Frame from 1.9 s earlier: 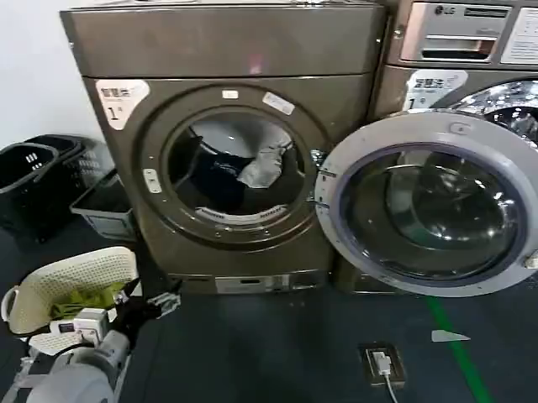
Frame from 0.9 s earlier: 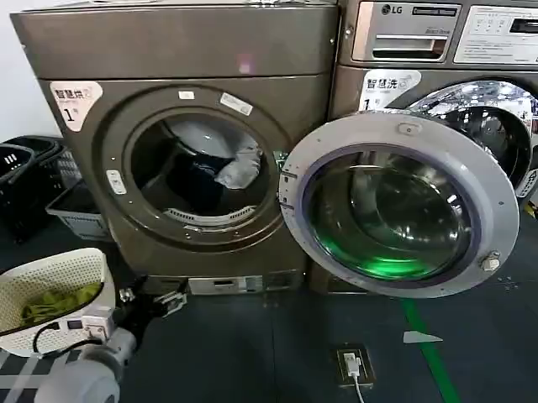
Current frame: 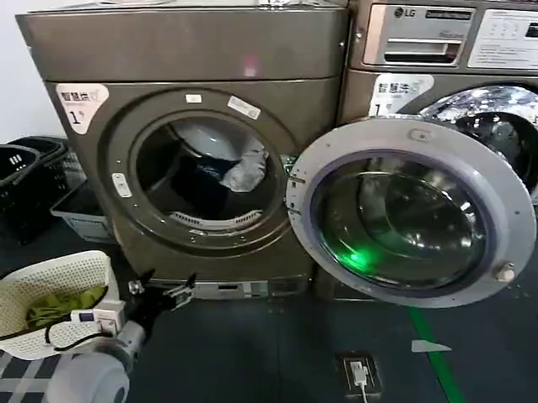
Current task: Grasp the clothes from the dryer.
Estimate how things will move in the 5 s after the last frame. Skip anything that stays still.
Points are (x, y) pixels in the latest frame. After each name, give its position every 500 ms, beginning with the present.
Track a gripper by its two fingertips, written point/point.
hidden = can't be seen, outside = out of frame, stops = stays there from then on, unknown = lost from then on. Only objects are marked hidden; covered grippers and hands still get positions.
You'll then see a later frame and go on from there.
black robot gripper: (155, 269)/(196, 273) (158, 263)/(199, 268) (160, 260)/(201, 265) (162, 258)/(203, 263) stops

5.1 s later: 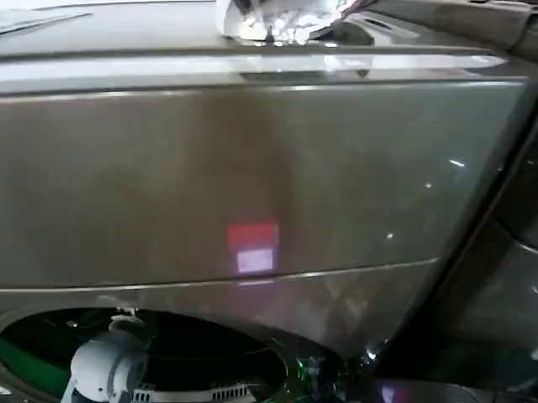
black robot gripper: (163, 254)/(203, 260) (172, 240)/(210, 246) (178, 229)/(215, 236) (174, 234)/(210, 240) (171, 238)/(204, 244) (166, 236)/(198, 241) (163, 232)/(194, 237) (165, 228)/(193, 232) (169, 228)/(188, 231) (174, 228)/(184, 230) (177, 228)/(183, 230)

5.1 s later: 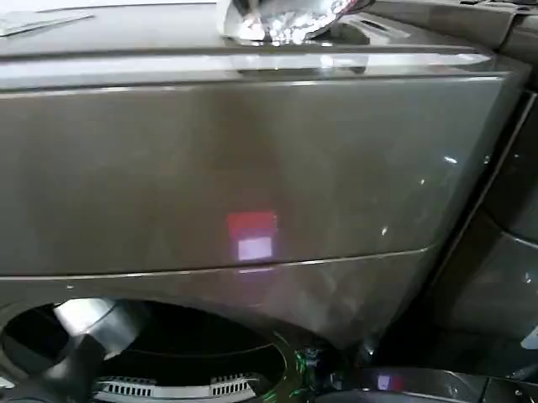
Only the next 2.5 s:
black robot gripper: (177, 228)/(183, 230) (177, 231)/(183, 233) (181, 235)/(187, 237) (185, 238)/(191, 240) (190, 241)/(196, 243) (194, 244)/(201, 246)

